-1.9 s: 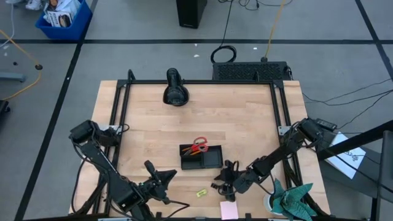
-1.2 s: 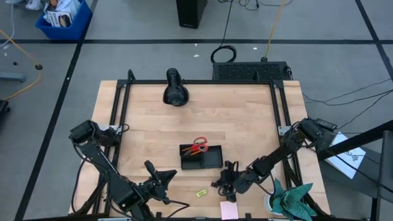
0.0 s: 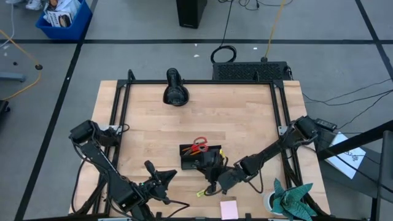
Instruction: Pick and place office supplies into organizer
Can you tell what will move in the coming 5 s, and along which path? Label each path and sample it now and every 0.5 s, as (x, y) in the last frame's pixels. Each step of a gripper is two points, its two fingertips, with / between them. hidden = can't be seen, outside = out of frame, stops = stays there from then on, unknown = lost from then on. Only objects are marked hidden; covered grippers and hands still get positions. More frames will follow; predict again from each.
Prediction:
black binder clip 2: hidden (230, 184) (230, 184) (230, 184) hidden hidden (230, 184) (230, 184) (230, 183) (225, 180) (212, 173)
robot's right gripper: (195, 168)/(195, 168) (192, 164)/(192, 164) (192, 163)/(193, 163) (192, 165)/(193, 162) (208, 191)/(206, 185) (222, 181)/(223, 176) (228, 181)/(230, 177) (228, 184)/(230, 180) (230, 185)/(231, 181) (229, 184)/(230, 183) (215, 176)/(215, 175)

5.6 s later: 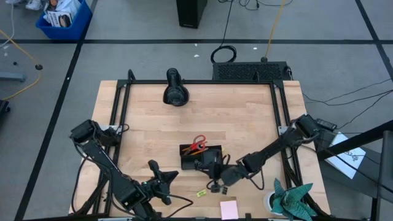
robot's right gripper: (198, 169)/(198, 169) (193, 162)/(193, 162) (193, 162)/(193, 161) (193, 163)/(193, 161) (206, 190)/(205, 187) (222, 201)/(220, 197) (222, 197)/(219, 193) (225, 192)/(221, 188) stops

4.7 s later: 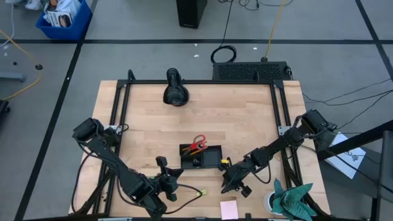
black binder clip 3: (225, 190) (225, 188) (213, 184) (201, 178) (195, 165) (191, 160) stops
robot's right gripper: (224, 192)/(221, 188) (224, 190)/(223, 190) (217, 191)/(217, 191) (197, 178)/(197, 178) (190, 162)/(190, 162) (190, 163)/(189, 160) (198, 162)/(198, 160) (209, 151)/(209, 151) (213, 159)/(213, 159) (212, 159)/(212, 159) (210, 169)/(210, 169)

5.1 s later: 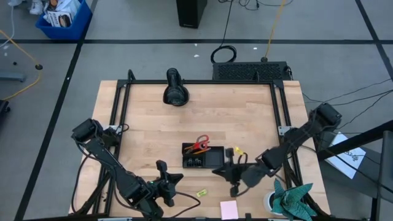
yellow-green eraser: (201, 193) (201, 193) (201, 193) (201, 193) (201, 193) (201, 193) (202, 194) hidden hidden (194, 162) hidden
robot's left gripper: (184, 174)/(184, 175) (188, 174)/(188, 175) (194, 188)/(194, 189) (201, 191)/(202, 192) (201, 186)/(202, 197) (199, 186)/(201, 197) (199, 193)/(199, 194) (199, 187)/(199, 190) (195, 170)/(195, 173) (193, 160)/(194, 163) (192, 160)/(193, 164)
robot's right gripper: (212, 171)/(212, 171) (220, 167)/(220, 167) (231, 155)/(231, 155) stops

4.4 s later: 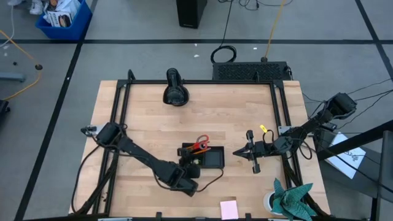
pink sticky note pad: (229, 210) (229, 210) (229, 210) (229, 210) (229, 210) (229, 210) (228, 209) (219, 197) (213, 189) stops
robot's left gripper: (194, 161)/(194, 163) (192, 161)/(193, 163) (192, 156)/(193, 166) (196, 184)/(196, 195) (193, 193)/(193, 194) (193, 194)/(193, 194) (193, 193)/(193, 195) (196, 197)/(196, 199) (200, 196)/(200, 198) (205, 194)/(205, 195) (208, 192)/(208, 193)
robot's right gripper: (233, 153)/(233, 153) (233, 153)/(233, 153) (233, 153)/(233, 153) (235, 159)/(235, 159) (229, 188)/(229, 188) (233, 218)/(233, 218) (229, 215)/(229, 215) (215, 196)/(215, 196) (217, 204)/(215, 200) (220, 205)/(216, 195) (219, 200)/(216, 193)

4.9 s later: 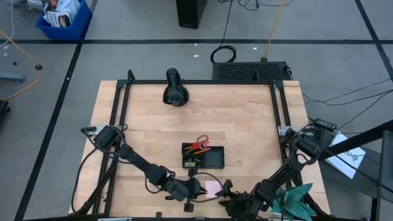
pink sticky note pad: (213, 189) (214, 189) (214, 189) (215, 187) (214, 181) (214, 169) (214, 157) (214, 158) (215, 159) (216, 160) (214, 157)
red-handled scissors: (199, 144) (199, 144) (199, 144) (199, 144) (199, 144) (199, 144) (199, 144) (197, 161) (194, 178) (192, 195) (184, 193)
yellow pencil 1: (196, 145) (196, 145) (196, 145) (196, 145) (196, 145) (196, 145) (196, 145) (197, 154) (197, 163) (197, 172) (187, 146)
yellow pencil 2: (201, 151) (201, 151) (201, 151) (201, 151) (201, 151) (201, 151) (201, 151) (204, 158) (207, 165) (209, 173) (198, 145)
robot's left gripper: (208, 192)/(208, 194) (209, 191)/(209, 192) (208, 191)/(208, 192) (208, 192)/(208, 193) (200, 199)/(200, 200) (193, 204)/(192, 205) stops
robot's right gripper: (219, 201)/(215, 193) (220, 196)/(217, 190) (219, 191)/(218, 186) (219, 189)/(219, 188) (217, 185)/(217, 185) (214, 177)/(214, 177) (213, 162)/(213, 162) (213, 161)/(213, 161) (213, 164)/(213, 164) (214, 167)/(214, 166) (213, 167)/(213, 165)

